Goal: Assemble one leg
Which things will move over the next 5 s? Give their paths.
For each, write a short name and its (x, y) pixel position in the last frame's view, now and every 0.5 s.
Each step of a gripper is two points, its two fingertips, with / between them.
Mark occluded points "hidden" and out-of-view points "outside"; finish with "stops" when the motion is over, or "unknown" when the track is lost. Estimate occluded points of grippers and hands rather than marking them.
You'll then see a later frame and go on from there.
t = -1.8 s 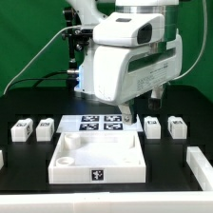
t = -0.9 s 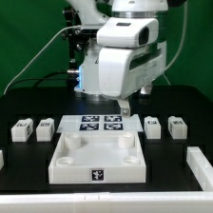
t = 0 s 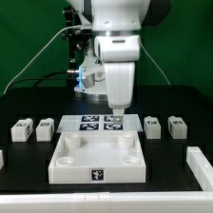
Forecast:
white square tabletop: (98, 157) (98, 157) (98, 157) (97, 156) (98, 157) (120, 164) (144, 173) (152, 173) stops
gripper: (119, 122)/(116, 112) (99, 141)/(99, 130) (99, 144)/(99, 137) (99, 141)/(99, 140) (99, 141)/(99, 140) (123, 147)/(123, 146) (136, 157)/(136, 155) (144, 156)/(144, 155) (145, 161)/(142, 151) (145, 165)/(142, 147) (145, 165)/(141, 146)

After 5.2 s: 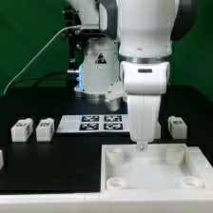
gripper: (142, 153)/(140, 137) (149, 139)/(163, 126) (161, 133)/(190, 127) (178, 122)/(210, 120) (169, 119)/(199, 118) (172, 115)/(201, 116) (172, 117)/(201, 118) (168, 123)/(195, 124) (168, 125)/(194, 127) (175, 125)/(187, 126) (175, 125)/(187, 126)

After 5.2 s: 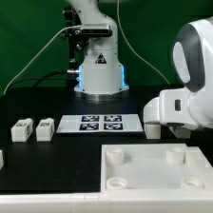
white table leg with tags: (180, 127) (178, 105) (180, 92) (186, 94) (190, 99) (192, 112) (191, 138) (193, 148) (193, 156) (193, 162) (194, 163)
gripper: (175, 125)/(187, 126) (168, 102)/(182, 102) (172, 86)/(188, 86) (178, 84)/(194, 82) (177, 92)/(196, 89) (182, 103)/(201, 101) (177, 132)/(196, 130) (181, 141)/(199, 139) (182, 147)/(200, 145) (179, 156)/(198, 153) (179, 156)/(201, 153)

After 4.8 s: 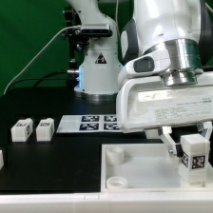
gripper: (181, 156)/(200, 154) (173, 157)/(207, 153) (170, 158)/(210, 152) (171, 142)/(211, 138) (169, 132)/(211, 127) (175, 143)/outside (173, 155)/outside (182, 155)/(207, 151) (185, 154)/(205, 153) (181, 153)/(199, 158) (183, 151)/(193, 159)

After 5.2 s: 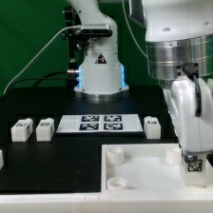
gripper: (186, 149)/(189, 159) (177, 148)/(204, 162) (175, 152)/outside (181, 155)/outside (184, 154)/(205, 155) (187, 152)/(200, 160) (189, 151)/(200, 162) (180, 152)/outside (178, 157)/outside (175, 158)/outside (184, 156)/(206, 157)

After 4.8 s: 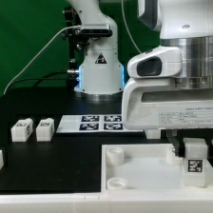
gripper: (185, 156)/(208, 155) (182, 156)/(202, 161) (188, 152)/(194, 162) (189, 148)/(194, 164) (176, 153)/(211, 168) (171, 160)/outside (173, 156)/outside (184, 154)/(205, 156) (188, 152)/(201, 161) (196, 152)/(197, 162) (196, 149)/(198, 166)

